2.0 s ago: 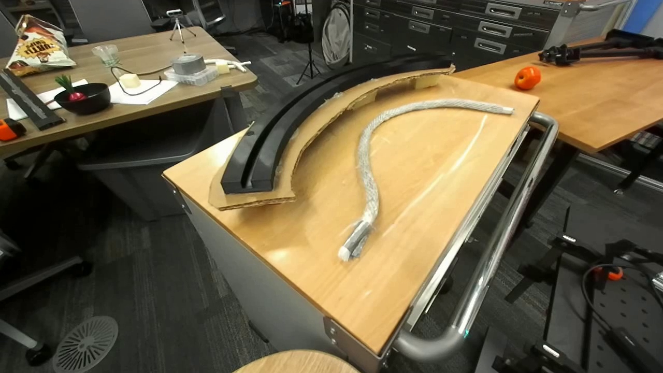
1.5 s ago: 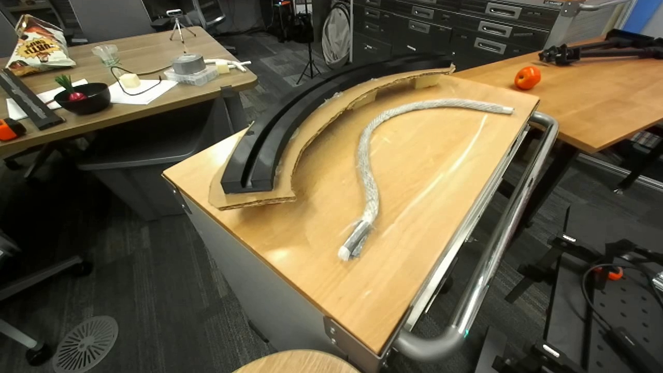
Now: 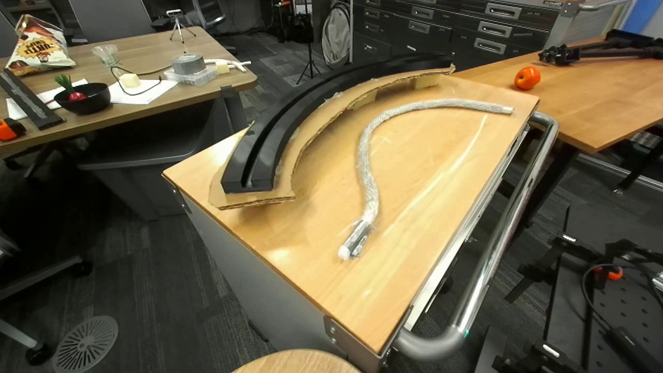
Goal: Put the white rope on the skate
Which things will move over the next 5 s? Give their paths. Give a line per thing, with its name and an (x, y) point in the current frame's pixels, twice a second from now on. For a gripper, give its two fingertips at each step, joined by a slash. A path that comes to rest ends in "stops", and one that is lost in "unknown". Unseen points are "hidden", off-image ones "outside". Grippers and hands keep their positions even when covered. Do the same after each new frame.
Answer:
gripper: outside outside outside (323, 45)/(339, 65) (328, 61)/(356, 81) (399, 100)/(453, 114) (388, 122)/(443, 139) (372, 172)/(434, 189) (377, 185)/(438, 200) (369, 197)/(427, 212) (360, 211)/(398, 222)

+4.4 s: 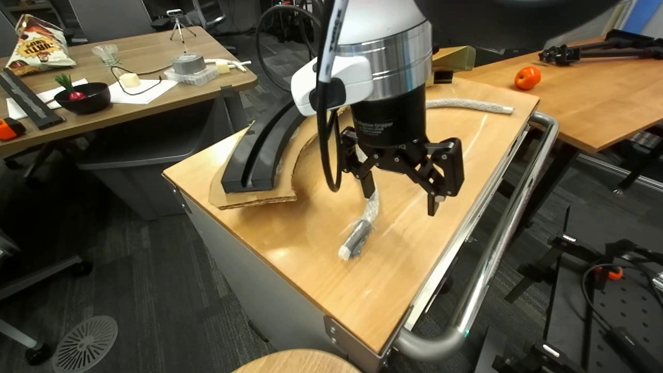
white rope: (379, 120) (379, 120) (380, 121) (378, 121) (373, 120) (368, 119) (372, 118) (363, 120) (369, 124) (340, 125) (329, 126)
gripper: (372, 196)/(431, 210) (359, 208)/(404, 220) (368, 215)/(381, 219) (361, 195)/(366, 197) (339, 130)/(345, 133) (306, 95)/(311, 97) (308, 98)/(313, 99) (295, 79)/(300, 78) (311, 84)/(317, 81) (258, 94)/(263, 93) (231, 106)/(235, 106)

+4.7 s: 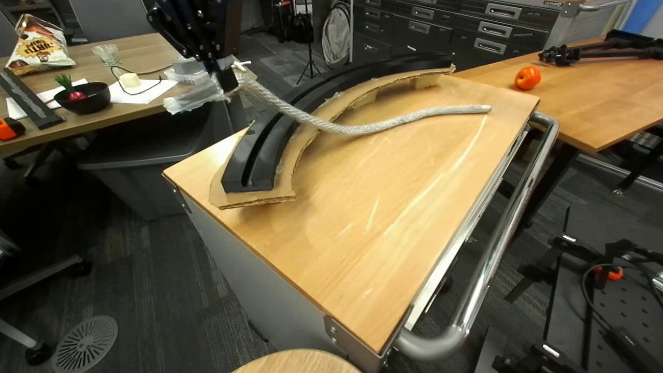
white rope: (321, 124) (336, 127) (351, 130) (363, 132) stops
gripper: (228, 90)/(233, 90) (250, 119)/(254, 119) (266, 113)/(269, 113) (277, 128)/(281, 127) (272, 135)/(276, 134) (250, 122)/(269, 119) (219, 24)/(256, 31) (245, 1)/(276, 9) (281, 3)/(293, 19) (351, 6)/(359, 24) (342, 20)/(356, 37)

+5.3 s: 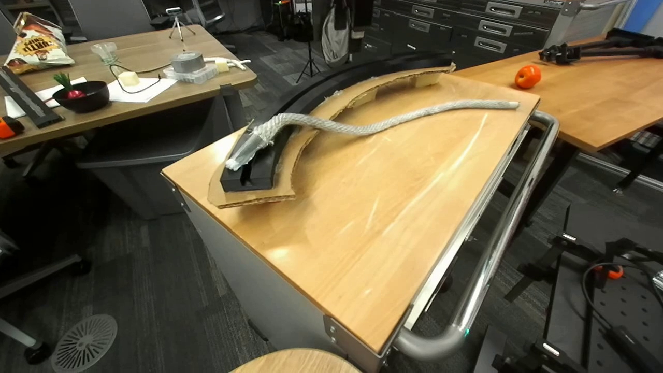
white rope: (363, 131) (363, 131) (363, 131) (363, 131) (363, 131) (363, 131) (362, 126) (359, 113) (357, 101) (353, 93) (341, 86)
gripper: (340, 33)/(354, 56) (383, 84)/(391, 110) (387, 92)/(404, 117) (380, 107)/(405, 127) (387, 116)/(413, 131) (390, 119)/(409, 130) (392, 124)/(397, 126) (387, 118)/(390, 120) (375, 79)/(377, 82) (368, 70)/(369, 74) (352, 58)/(352, 62)

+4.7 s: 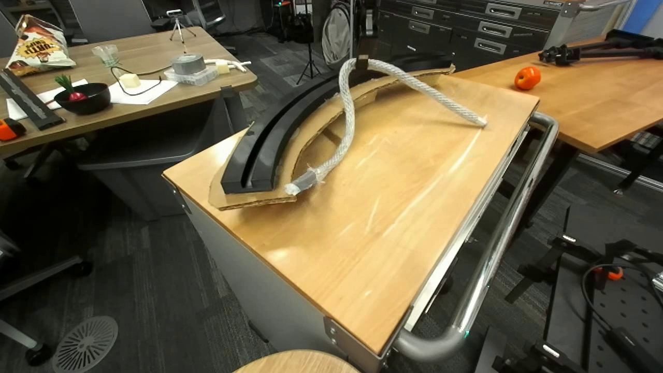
white rope: (350, 91) (334, 81) (336, 77) (340, 73) (344, 69) (353, 86) (355, 93) (357, 98) (359, 101) (353, 103) (349, 107)
gripper: (360, 66)/(361, 69) (344, 52)/(344, 56) (330, 28)/(328, 31) (326, 12)/(324, 13) (324, 23)/(321, 25) (339, 53)/(338, 58) (350, 53)/(350, 57) (343, 67)/(343, 70) (354, 67)/(355, 70) (338, 66)/(339, 69) (324, 65)/(324, 67)

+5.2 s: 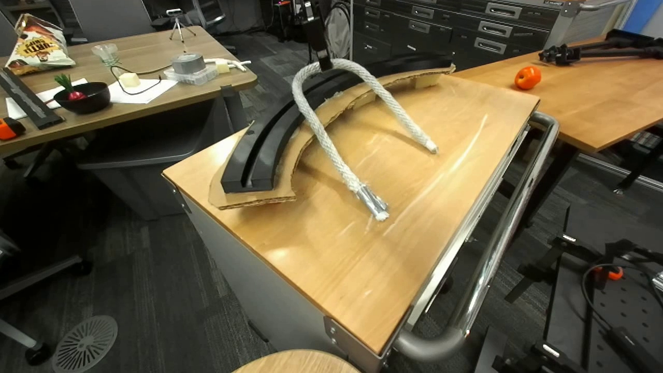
gripper: (328, 69)/(328, 71) (339, 71)/(339, 73) (346, 74)/(347, 77) (325, 26)/(324, 39) outside outside (339, 28)/(326, 46) (329, 34)/(313, 54) (329, 35)/(313, 56) (354, 25)/(338, 47) (382, 40)/(367, 59)

